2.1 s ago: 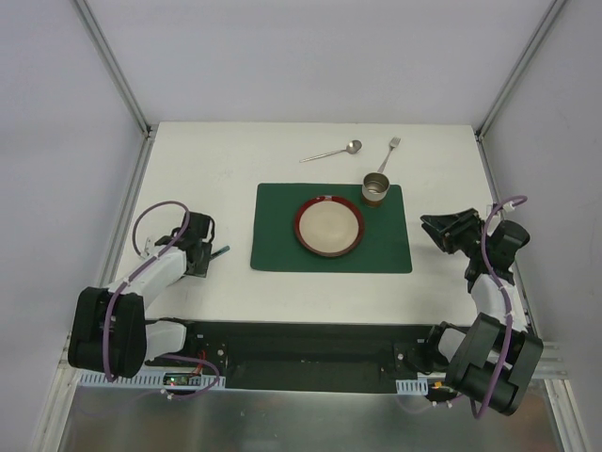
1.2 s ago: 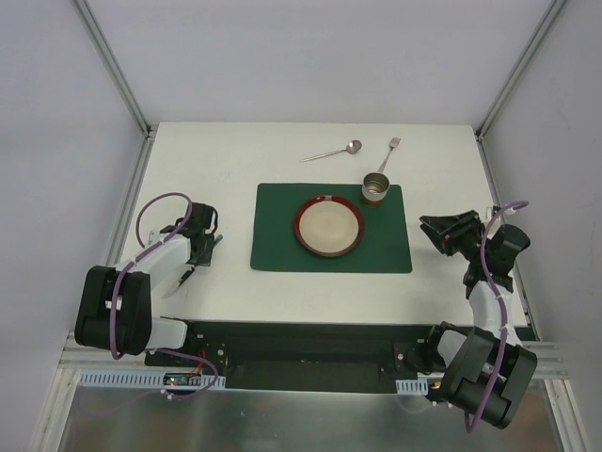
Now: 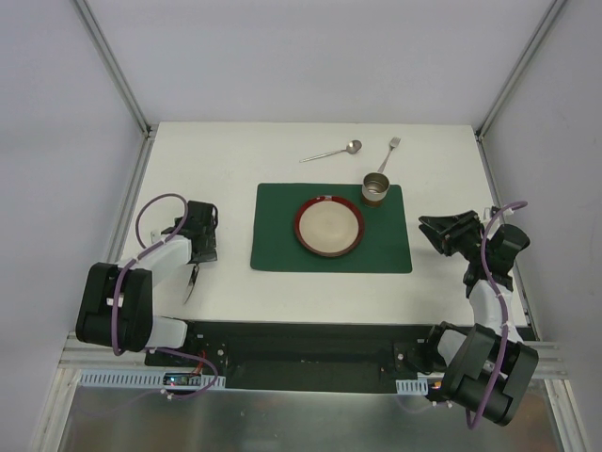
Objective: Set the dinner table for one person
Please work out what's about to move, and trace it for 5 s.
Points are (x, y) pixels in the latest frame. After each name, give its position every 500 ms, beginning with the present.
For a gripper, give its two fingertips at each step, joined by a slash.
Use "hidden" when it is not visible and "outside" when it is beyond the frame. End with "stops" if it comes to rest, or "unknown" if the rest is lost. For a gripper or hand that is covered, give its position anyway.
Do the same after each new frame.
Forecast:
robot's left gripper: (211, 251)/(210, 228) (200, 268)/(196, 244) (182, 277)/(178, 251) (177, 276)/(174, 250) (180, 272)/(176, 246) (179, 250)/(175, 225) (188, 250)/(191, 226) (189, 252)/(201, 236) (184, 247)/(200, 233) (197, 257)/(215, 248) (192, 258)/(211, 250)

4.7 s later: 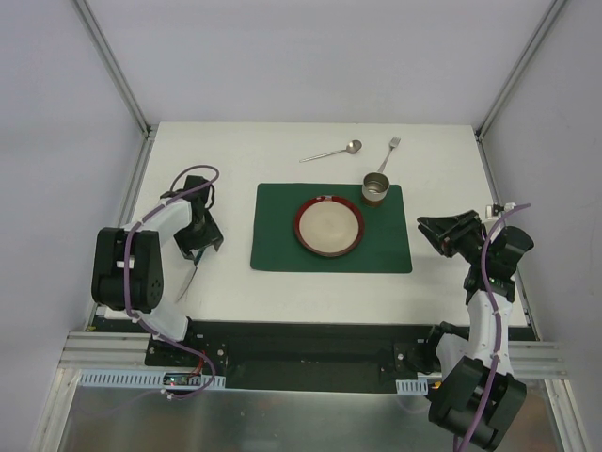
green-handled knife: (195, 266) (195, 266) (196, 266) (199, 264) (211, 257) (216, 255) (216, 248) (220, 232) (224, 226) (229, 221) (237, 217)
robot's left gripper: (196, 257)/(214, 249) (190, 260)/(209, 252) (191, 261)/(210, 252) (195, 256)/(210, 248) (203, 245)/(208, 242) (205, 243)/(206, 242) (206, 238)/(207, 237) (213, 217)/(215, 216) (218, 210)/(219, 210) (218, 203)/(220, 202) (228, 198)/(229, 197)
robot's right gripper: (419, 218)/(420, 224) (419, 218)/(419, 224) (418, 217)/(418, 223) (418, 218)/(418, 224) (419, 218)/(419, 223) (419, 218)/(419, 224) (419, 218)/(419, 224) (410, 224)/(412, 231) (346, 259)/(356, 261) (314, 244)/(325, 245) (282, 228)/(293, 229)

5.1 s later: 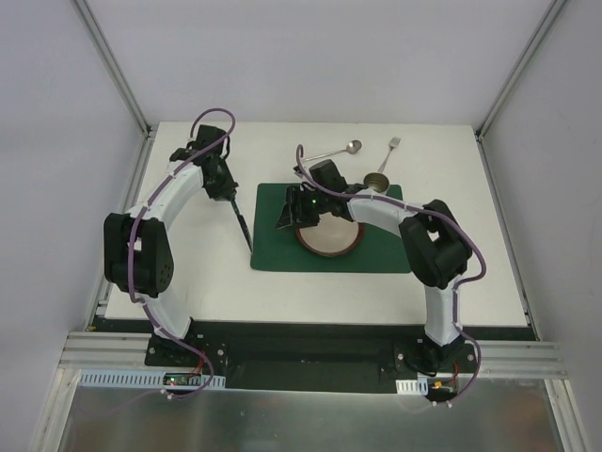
green-handled knife: (239, 216) (251, 214) (263, 211) (270, 210) (272, 210) (274, 210) (309, 186) (386, 159) (436, 181) (425, 216) (412, 240)
robot's left gripper: (232, 197)/(234, 196) (252, 201)/(253, 200) (258, 190)/(259, 189) (264, 188)/(266, 188) (264, 193)/(266, 192) (259, 191)/(267, 188) (252, 174)/(264, 171) (248, 183)/(260, 180) stops
robot's right gripper: (278, 227)/(288, 227) (267, 212)/(278, 213) (260, 207)/(270, 208) (258, 210)/(264, 210) (262, 214)/(262, 214) (265, 213)/(265, 213) (293, 194)/(293, 194) (393, 144)/(393, 144) (428, 182)/(428, 182) (420, 218)/(420, 218) (401, 240)/(401, 240)

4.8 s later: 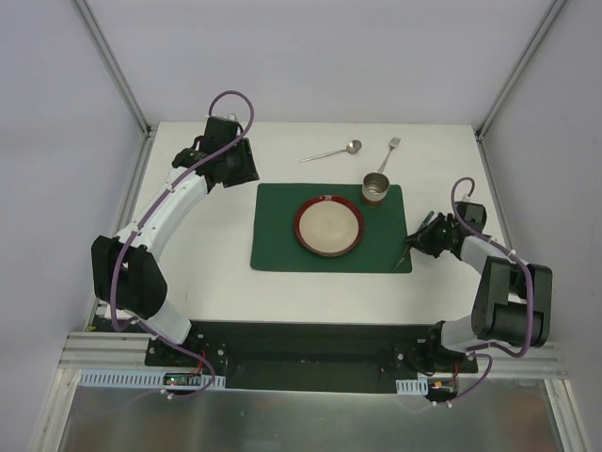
green-handled knife: (414, 240) (407, 240) (405, 241) (404, 241) (403, 241) (402, 240) (397, 239) stops

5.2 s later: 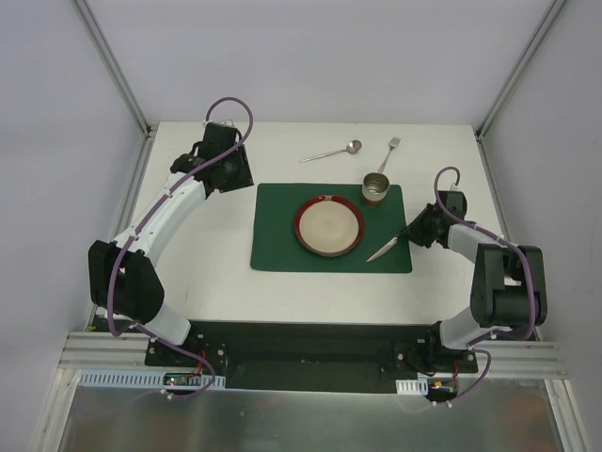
green-handled knife: (397, 238) (397, 238) (397, 238) (398, 238) (398, 237) (398, 237) (398, 233) (396, 226) (396, 225) (396, 226) (401, 233)
robot's right gripper: (403, 232)/(405, 234) (404, 213)/(406, 215) (411, 211)/(413, 213) (421, 228)/(423, 230) (424, 227)/(427, 231) (395, 233)/(399, 237) (388, 233)/(392, 236) (391, 226)/(394, 230) (405, 225)/(407, 227) (387, 208)/(390, 210) (383, 217)/(385, 219)

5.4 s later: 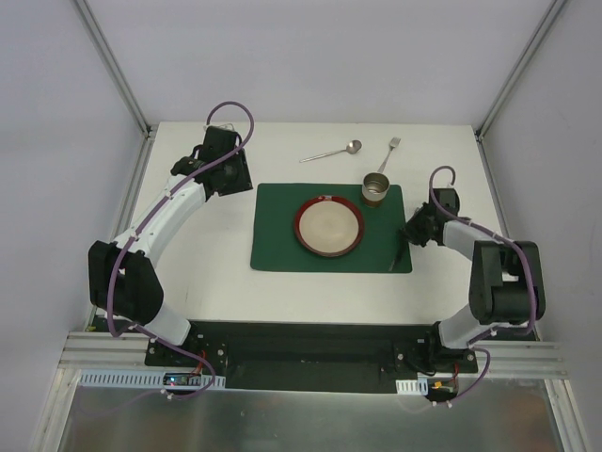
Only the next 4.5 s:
green-handled knife: (404, 239) (417, 244) (417, 244) (421, 243) (430, 242) (433, 242) (435, 242) (435, 242) (439, 238) (445, 229)
robot's left gripper: (240, 188)/(251, 186) (244, 189)/(254, 187) (245, 189)/(255, 187) (245, 189)/(255, 187) (245, 189)/(255, 187) (246, 189)/(256, 187) (248, 188)/(259, 186) (250, 182)/(260, 180) (249, 167)/(260, 164) (246, 166)/(257, 164)
robot's right gripper: (399, 231)/(402, 234) (423, 240)/(426, 243) (408, 243)/(411, 245) (404, 236)/(407, 238) (419, 237)/(421, 239) (429, 238)/(431, 240) (426, 249)/(427, 251) (432, 255)/(433, 256) (445, 252)/(446, 253) (455, 231)/(456, 232)

